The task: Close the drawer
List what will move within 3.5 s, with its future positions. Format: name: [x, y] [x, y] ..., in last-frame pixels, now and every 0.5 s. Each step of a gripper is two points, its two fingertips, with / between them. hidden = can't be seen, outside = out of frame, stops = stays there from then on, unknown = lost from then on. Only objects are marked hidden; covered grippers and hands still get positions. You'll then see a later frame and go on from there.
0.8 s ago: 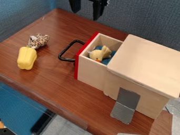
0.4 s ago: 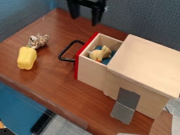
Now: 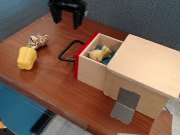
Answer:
red-fronted wooden drawer: [107, 65] [107, 65] [108, 65] [109, 66] [117, 69] [135, 76] [141, 78] [141, 78]
black robot gripper: [58, 23]/[76, 29] [54, 39]/[71, 43] [55, 49]/[68, 52] [60, 53]/[68, 55] [70, 57]/[74, 58] [87, 62]/[91, 64] [90, 67]/[95, 68] [89, 54]/[103, 59]

